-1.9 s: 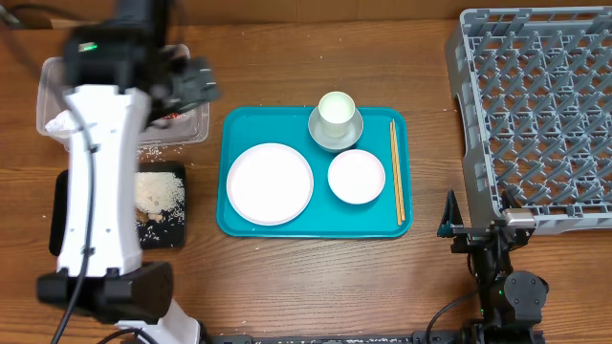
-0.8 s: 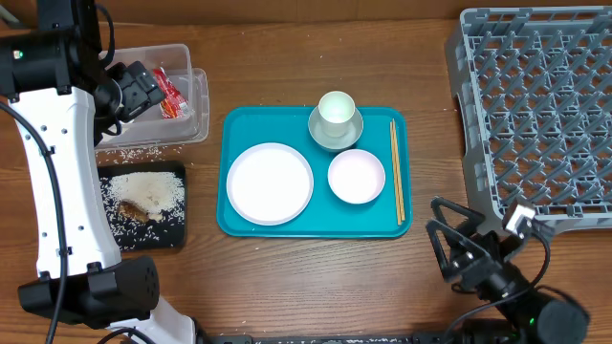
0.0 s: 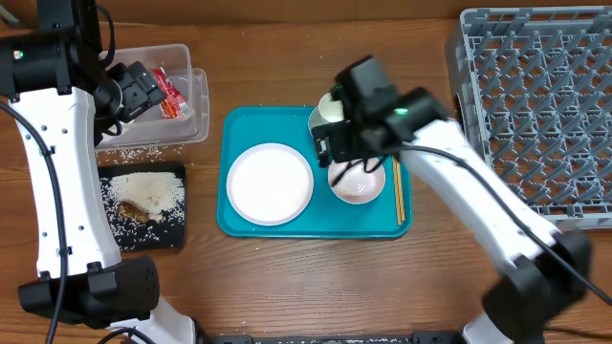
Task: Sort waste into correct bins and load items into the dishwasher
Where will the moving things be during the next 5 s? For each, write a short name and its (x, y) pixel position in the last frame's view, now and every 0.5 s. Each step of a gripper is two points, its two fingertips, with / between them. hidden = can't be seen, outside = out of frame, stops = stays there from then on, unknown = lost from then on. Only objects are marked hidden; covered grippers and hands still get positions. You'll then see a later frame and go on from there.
small pink bowl: (357, 177) (357, 177) (359, 178) (384, 173) (469, 127) (602, 57) hidden hidden hidden hidden hidden
robot's right gripper: (319, 151)/(364, 141) (316, 178)/(344, 173) (326, 188)/(341, 185) (340, 188)/(340, 188) (406, 119)/(406, 119) (595, 44)/(595, 44) outside outside outside outside outside

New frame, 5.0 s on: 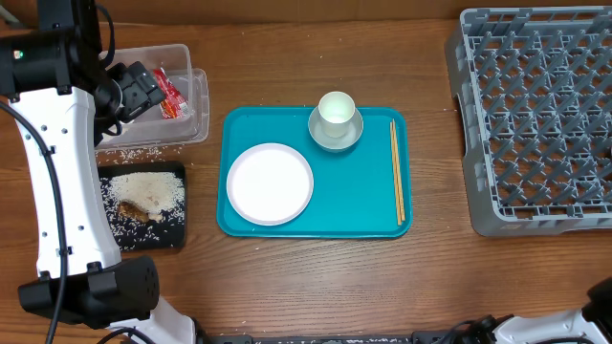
white cup: (336, 113) (336, 113) (336, 113) (336, 113) (394, 92) (539, 39) hidden (609, 50) hidden hidden hidden
robot's right gripper: outside (464, 51)/(491, 73) (314, 96)/(345, 93) (315, 114)/(333, 112) (327, 103)/(327, 103) (489, 3)/(489, 3) outside outside outside outside outside

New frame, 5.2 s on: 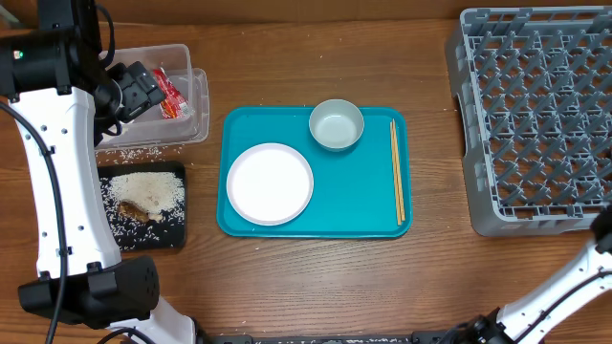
grey bowl: (336, 126) (336, 126) (336, 126) (336, 126) (336, 126) (336, 126) (336, 126) (336, 126) (336, 126) (419, 83) (524, 30)
robot's right gripper: outside outside outside outside (403, 69)/(434, 80) (287, 117)/(331, 110) (280, 119)/(323, 113) (303, 116)/(330, 112) (302, 126)/(323, 123) (316, 124)/(316, 124) outside

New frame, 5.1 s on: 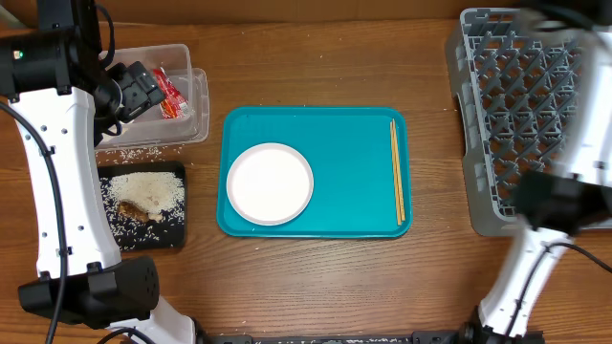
grey bowl: (545, 19) (590, 42) (593, 65) (598, 84) (600, 102) (600, 105) (600, 108) stops
robot's right gripper: outside (610, 21)/(610, 21) (602, 49)/(602, 49) outside outside outside outside outside outside outside outside

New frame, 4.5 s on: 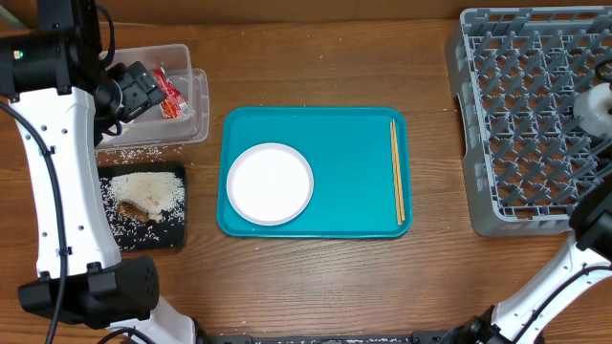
pale pink plate: (270, 183) (270, 183) (270, 183) (270, 183) (270, 183) (270, 183) (270, 183) (275, 183) (324, 133) (398, 72) (465, 33)
robot's right gripper: outside outside (544, 29)/(555, 49) (307, 114)/(346, 108) (293, 137)/(342, 130) (305, 171)/(344, 168) (310, 181)/(327, 182) (315, 189)/(320, 189) (362, 149)/(362, 149) (517, 60)/(517, 60) (557, 37)/(557, 37)

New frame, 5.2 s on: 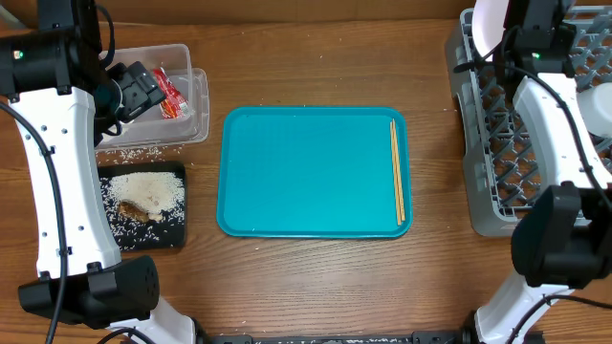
pale pink plate: (491, 17) (501, 19) (507, 26) (504, 36) (495, 39) stops
robot's right gripper: (554, 33)/(554, 33) (538, 46)/(545, 46) (535, 4)/(552, 8) outside (549, 39)/(549, 39) (541, 29)/(541, 29) (501, 46)/(510, 54) (390, 143)/(420, 149) (388, 172)/(399, 173) stops

